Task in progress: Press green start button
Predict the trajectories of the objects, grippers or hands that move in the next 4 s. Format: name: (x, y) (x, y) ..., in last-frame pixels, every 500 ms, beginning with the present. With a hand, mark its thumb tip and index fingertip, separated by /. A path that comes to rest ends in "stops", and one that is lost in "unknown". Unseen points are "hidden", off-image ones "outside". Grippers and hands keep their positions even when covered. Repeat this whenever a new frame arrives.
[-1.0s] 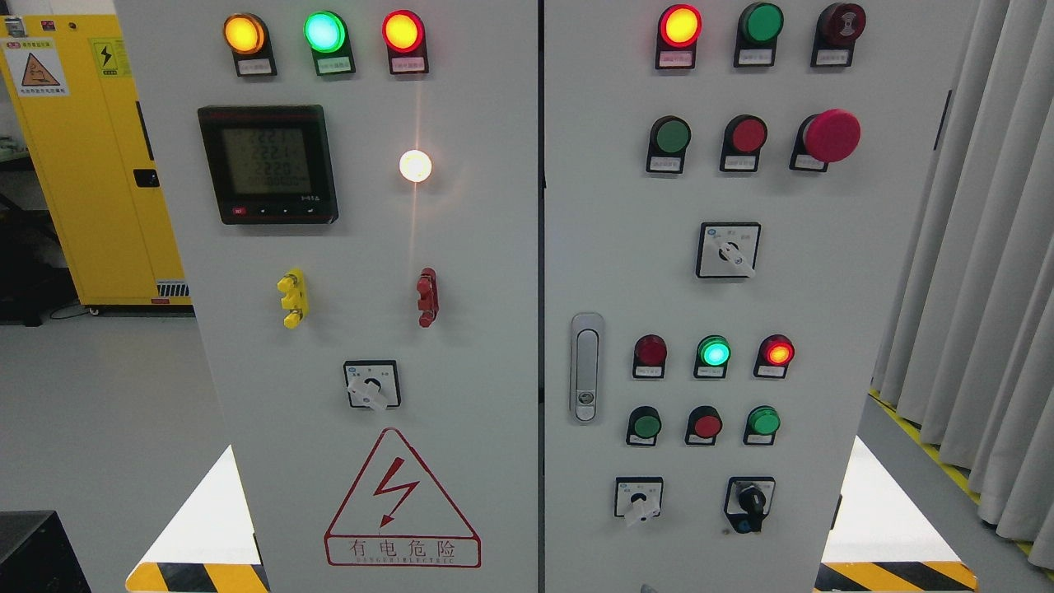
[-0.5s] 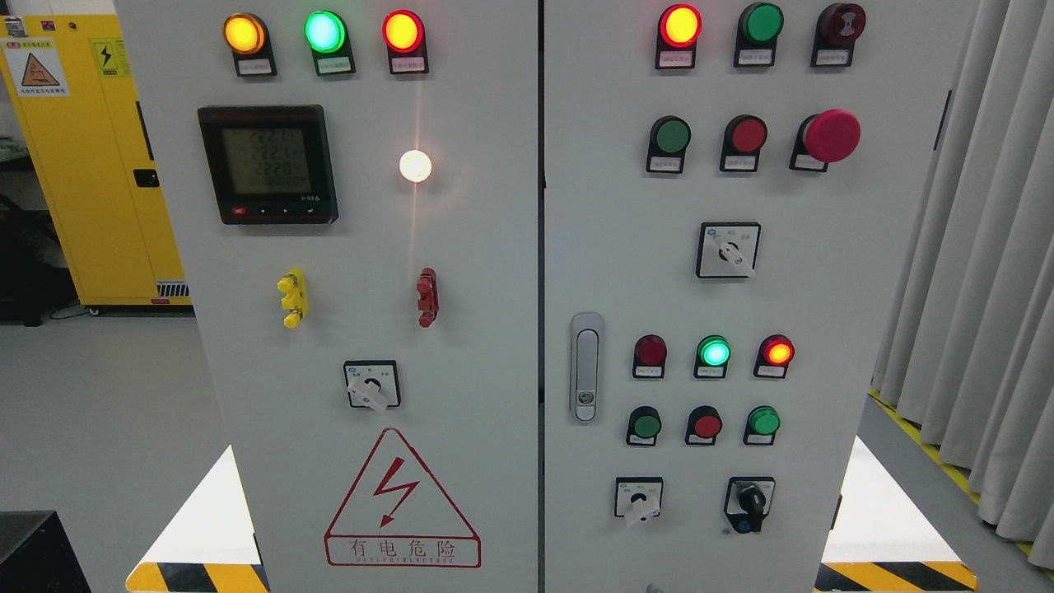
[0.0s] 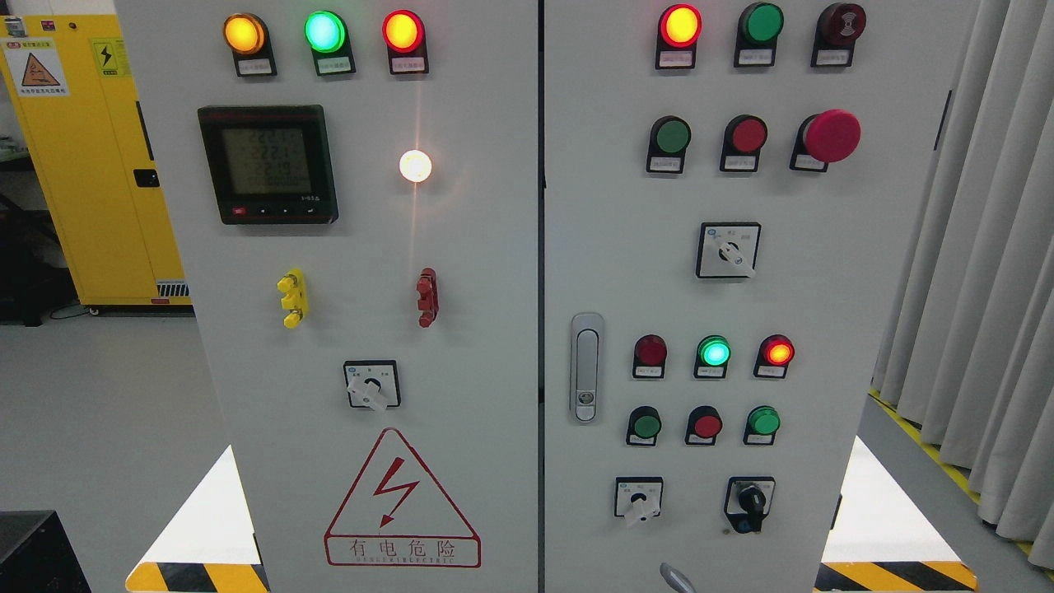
robot hand: (649, 591)/(662, 567) (642, 591)/(655, 542) (647, 563)/(646, 474) (649, 536)/(645, 453) (651, 513)/(644, 436) (653, 509)/(645, 433) (655, 506)/(647, 430) (650, 519)/(653, 438) (641, 544)/(663, 453)

